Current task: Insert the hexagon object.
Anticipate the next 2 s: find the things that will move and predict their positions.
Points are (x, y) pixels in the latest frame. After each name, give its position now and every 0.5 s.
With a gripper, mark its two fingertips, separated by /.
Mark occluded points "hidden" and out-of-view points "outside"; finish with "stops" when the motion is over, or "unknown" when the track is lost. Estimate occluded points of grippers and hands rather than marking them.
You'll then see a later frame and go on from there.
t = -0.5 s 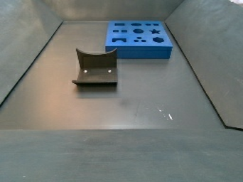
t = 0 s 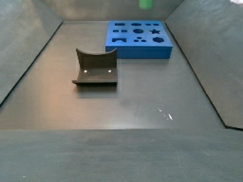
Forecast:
green hexagonal peg: (145, 2) (166, 19) (165, 21) (162, 26) (160, 31)
robot gripper: outside (159, 16)/(172, 16) (158, 18)/(172, 17) (156, 24)/(169, 24) (154, 30)/(167, 30)

